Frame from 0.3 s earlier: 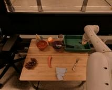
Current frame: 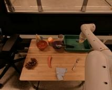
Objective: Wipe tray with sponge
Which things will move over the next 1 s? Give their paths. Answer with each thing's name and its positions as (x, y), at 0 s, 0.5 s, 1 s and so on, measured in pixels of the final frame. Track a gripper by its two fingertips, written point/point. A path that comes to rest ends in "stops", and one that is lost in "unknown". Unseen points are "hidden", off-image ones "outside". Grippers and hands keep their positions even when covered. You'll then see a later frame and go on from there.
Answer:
dark sponge: (78, 41) (75, 44) (80, 45)
robot's right gripper: (80, 42)/(80, 41) (77, 44)/(77, 43) (82, 46)/(82, 45)

